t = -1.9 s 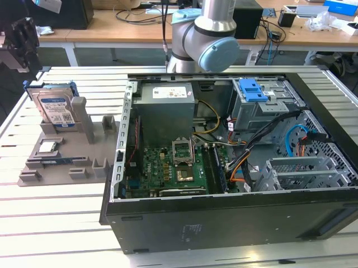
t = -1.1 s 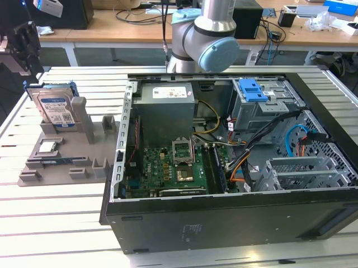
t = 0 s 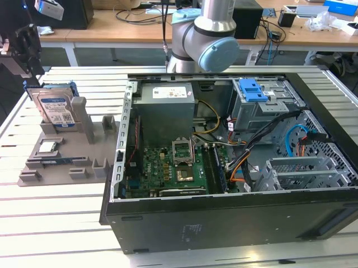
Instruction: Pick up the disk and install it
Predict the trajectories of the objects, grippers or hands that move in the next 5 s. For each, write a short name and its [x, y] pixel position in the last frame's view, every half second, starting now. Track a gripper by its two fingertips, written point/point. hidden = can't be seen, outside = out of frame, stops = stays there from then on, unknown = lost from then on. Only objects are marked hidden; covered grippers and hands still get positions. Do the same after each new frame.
black robot gripper: [34, 85]/[41, 75] [35, 86]/[42, 76] [35, 87]/[42, 77] [35, 88]/[43, 78] [36, 89]/[43, 79] [36, 89]/[44, 79] [36, 90]/[44, 80] [35, 90]/[44, 80] [36, 91]/[44, 80] stops

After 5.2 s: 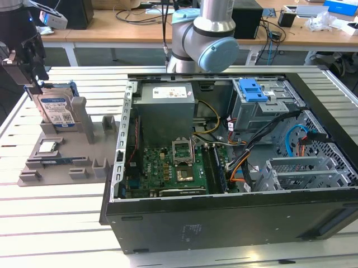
black robot gripper: [37, 94]/[45, 83] [38, 96]/[46, 86] [39, 98]/[47, 88] [39, 100]/[48, 90] [40, 103]/[49, 92] [41, 105]/[49, 94] [42, 106]/[50, 96] [42, 107]/[50, 97] [43, 106]/[49, 97] stops

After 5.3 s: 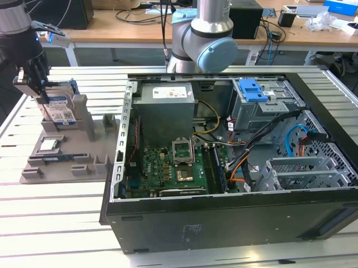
hard disk in blue caddy: [57, 104] [57, 104] [57, 104] [57, 104] [57, 104] [57, 104] [57, 103] [56, 101] [55, 99] [55, 97] [54, 94]
black robot gripper: [44, 103]/[46, 98] [44, 103]/[46, 98] [44, 103]/[46, 98] [44, 103]/[46, 98] [44, 103]/[46, 98] [44, 103]/[46, 97] [43, 102]/[46, 97] [42, 100]/[45, 94] [42, 98]/[44, 92] [40, 95]/[42, 90] [39, 93]/[41, 87]

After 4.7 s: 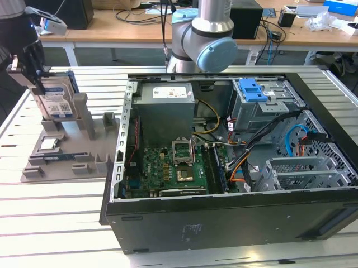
hard disk in blue caddy: [54, 95] [53, 93] [53, 92] [52, 90] [51, 88] [51, 86] [50, 84] [49, 83] [49, 82] [48, 81] [48, 78]
black robot gripper: [40, 94]/[42, 89] [38, 92]/[40, 86] [37, 89]/[39, 84] [36, 88]/[38, 82] [35, 86]/[37, 80] [34, 84]/[36, 78] [33, 82]/[35, 76] [33, 81]/[35, 75] [32, 79]/[34, 74] [31, 78]/[33, 72] [29, 75]/[32, 70]

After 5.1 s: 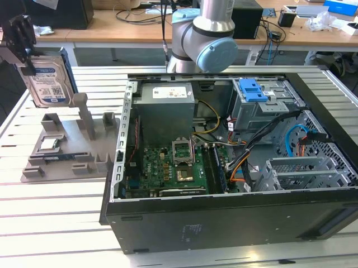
hard disk in blue caddy: [48, 78] [47, 76] [46, 73] [45, 71] [44, 69] [43, 67] [42, 65] [41, 61] [40, 59] [39, 56] [38, 54]
black robot gripper: [29, 75]/[31, 69] [28, 72]/[30, 67] [26, 70]/[29, 64] [25, 67]/[28, 62] [24, 65]/[27, 59] [23, 62]/[25, 57] [21, 59]/[24, 54] [20, 56]/[22, 51] [18, 54]/[21, 48] [17, 51]/[20, 46] [15, 48]/[18, 42]

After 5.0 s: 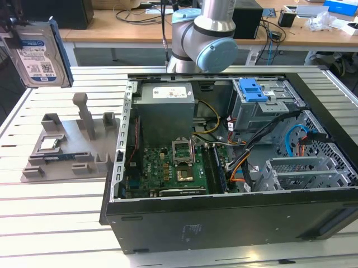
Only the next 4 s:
hard disk in blue caddy: [38, 54] [37, 50] [35, 46] [34, 43] [32, 39] [31, 34] [29, 30] [27, 25] [25, 20]
black robot gripper: [15, 48]/[18, 42] [13, 44]/[16, 39] [11, 40]/[14, 35] [9, 36]/[12, 31] [7, 32]/[10, 27] [4, 27]/[8, 21] [3, 23]/[6, 17] [1, 16]/[4, 10] [0, 12]/[2, 6]

